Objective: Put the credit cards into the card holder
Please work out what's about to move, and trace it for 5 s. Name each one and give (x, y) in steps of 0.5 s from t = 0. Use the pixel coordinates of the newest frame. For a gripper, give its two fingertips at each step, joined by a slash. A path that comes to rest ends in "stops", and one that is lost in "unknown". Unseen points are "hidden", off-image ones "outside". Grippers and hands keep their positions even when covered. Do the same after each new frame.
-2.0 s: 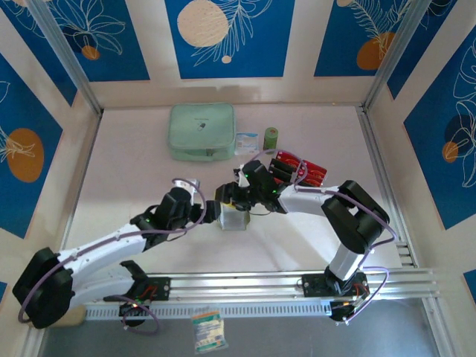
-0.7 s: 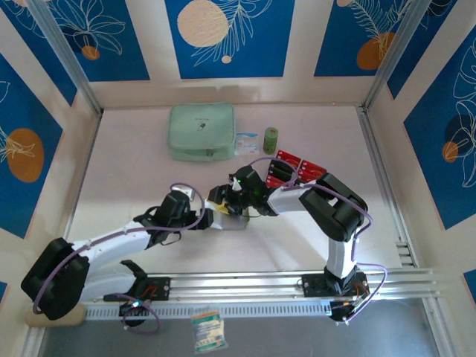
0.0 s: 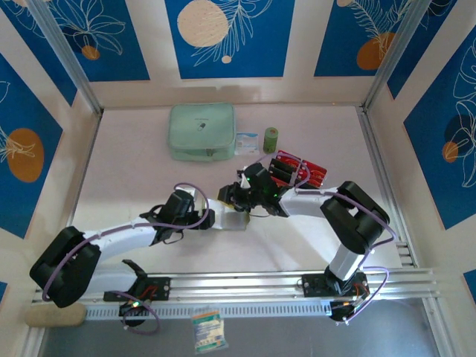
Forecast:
robot's left gripper: (187, 215)/(210, 216) (185, 211)/(209, 211) (183, 212)/(207, 212) (181, 214)/(206, 214) (181, 214)/(206, 214) (184, 210)/(208, 210) (192, 198)/(217, 200) (199, 205)/(222, 211) (195, 207)/(219, 213) (193, 209)/(217, 214) (199, 205)/(223, 210)
robot's right gripper: (218, 198)/(223, 201) (218, 208)/(218, 208) (216, 210)/(216, 210) (223, 202)/(226, 203) (243, 216)/(256, 217) (249, 213)/(249, 213) (247, 210)/(247, 210) (248, 210)/(248, 210) (255, 212)/(256, 212) (257, 214)/(258, 214) (252, 205)/(258, 205)

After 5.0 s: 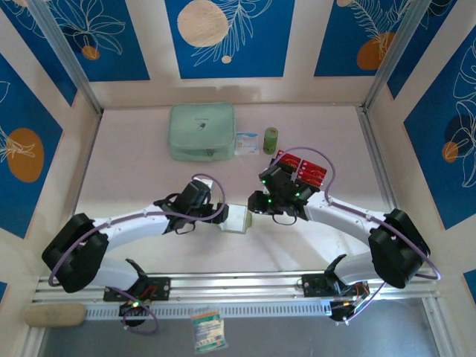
red credit card: hidden (278, 184) (278, 184) (278, 184) (278, 184) (278, 184) (277, 184) hidden (237, 193) (224, 206) (221, 214)
robot's left gripper: (199, 205)/(223, 210) (192, 206)/(217, 209) (185, 214)/(210, 217) (185, 214)/(210, 217) (186, 213)/(211, 217) (187, 212)/(211, 216) (187, 211)/(212, 215) (189, 209)/(214, 213) (183, 209)/(208, 212) stops
robot's right gripper: (252, 204)/(258, 205) (239, 211)/(240, 211) (243, 213)/(243, 213) (246, 202)/(248, 202) (261, 176)/(272, 174) (270, 180)/(279, 176) (273, 181)/(274, 181) (258, 170)/(258, 170) (238, 198)/(238, 198) (225, 201)/(226, 201) (224, 208)/(224, 208)

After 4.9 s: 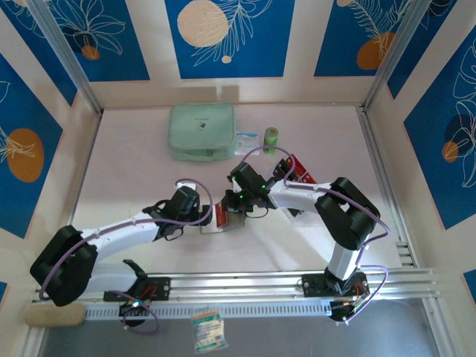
robot's right gripper: (224, 208)/(224, 208) (223, 208)/(223, 208) (233, 205)/(234, 205) (231, 202)/(231, 202) (231, 204)/(231, 204) (230, 207)/(231, 207) (229, 209)/(229, 209) (228, 210)/(229, 210) (229, 211)/(229, 211) (227, 212)/(227, 212) (224, 209)/(232, 212)

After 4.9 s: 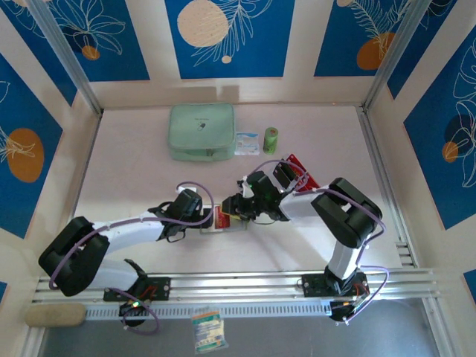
red credit card: (222, 217) (222, 217) (219, 217) (216, 218) (216, 218) (215, 218) (212, 219) stops
robot's right gripper: (222, 209)/(229, 212) (225, 207)/(227, 207) (223, 215)/(224, 215) (220, 216)/(220, 216) (223, 213)/(223, 213) (221, 214)/(222, 214) (216, 217)/(216, 217) (216, 209)/(216, 209) (220, 217)/(220, 217) (216, 217)/(216, 217) (229, 206)/(241, 205)

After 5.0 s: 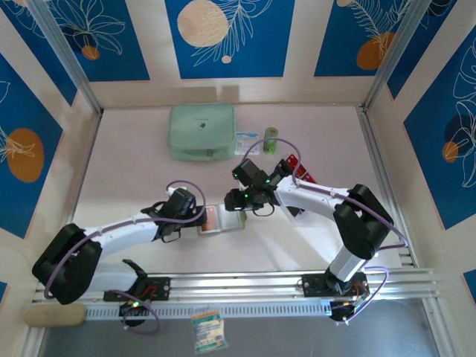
robot's left gripper: (175, 216)/(200, 213) (173, 216)/(199, 213) (181, 207)/(206, 204) (197, 201)/(220, 198) (209, 205)/(232, 203) (208, 203)/(232, 201) (212, 201)/(235, 198) (210, 211)/(232, 209) (207, 213)/(230, 213) (206, 212)/(229, 213) (203, 216)/(227, 218)
robot's right gripper: (230, 206)/(241, 205) (244, 211)/(247, 210) (251, 213)/(252, 213) (253, 211)/(253, 211) (253, 215)/(254, 215) (252, 212)/(253, 212) (251, 213)/(251, 213) (250, 211)/(251, 212) (251, 207)/(256, 208) (242, 201)/(242, 201) (239, 208)/(240, 208)

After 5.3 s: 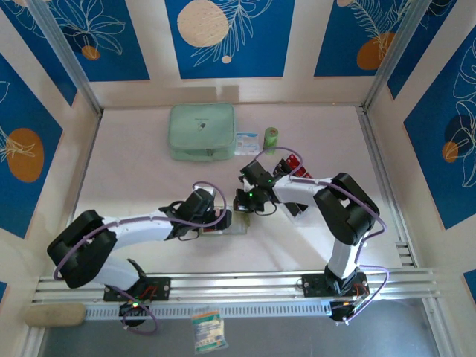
robot's left gripper: (203, 215)/(227, 217) (204, 214)/(226, 217) (204, 214)/(223, 217) (204, 214)/(223, 217) (204, 214)/(224, 216) (201, 208)/(225, 210) (191, 205)/(216, 206) (188, 211)/(213, 212) (187, 219)/(212, 219) (185, 219)/(210, 218) (183, 220)/(208, 219)
robot's right gripper: (237, 209)/(237, 209) (234, 210)/(234, 210) (233, 203)/(236, 204) (234, 208)/(238, 210) (230, 208)/(235, 210) (224, 204)/(233, 208) (210, 201)/(222, 205) (208, 204)/(220, 209) (209, 203)/(220, 208) (231, 185)/(242, 189) (278, 191)/(291, 191)

